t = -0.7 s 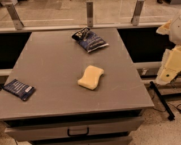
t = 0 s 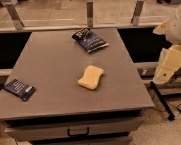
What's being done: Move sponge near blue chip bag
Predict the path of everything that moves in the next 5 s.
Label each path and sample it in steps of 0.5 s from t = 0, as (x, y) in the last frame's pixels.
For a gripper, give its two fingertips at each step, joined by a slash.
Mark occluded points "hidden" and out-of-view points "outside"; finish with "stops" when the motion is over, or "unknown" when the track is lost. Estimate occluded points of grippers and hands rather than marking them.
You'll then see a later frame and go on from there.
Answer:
robot gripper with yellow fingers: (157, 82)/(154, 31) (131, 81)/(131, 33) (104, 81)/(109, 35) (97, 85)/(110, 44) (98, 85)/(112, 48) (94, 88)/(108, 52) (90, 92)/(103, 55) (87, 93)/(100, 58) (87, 92)/(99, 61) (87, 90)/(97, 64) (87, 86)/(94, 69)

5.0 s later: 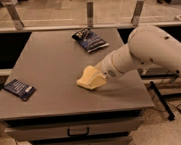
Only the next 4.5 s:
yellow sponge: (90, 78) (89, 76) (89, 75) (97, 62) (102, 48) (103, 39) (102, 37) (104, 40) (107, 46) (108, 47)
robot gripper with yellow fingers: (87, 86)/(94, 69) (87, 83)/(93, 69) (86, 80)/(92, 69) (95, 64)/(99, 56) (100, 48)/(103, 43) (101, 39)/(103, 35) (100, 37)/(102, 34) (97, 38)/(102, 31) (93, 45)/(105, 28) (91, 47)/(108, 24)

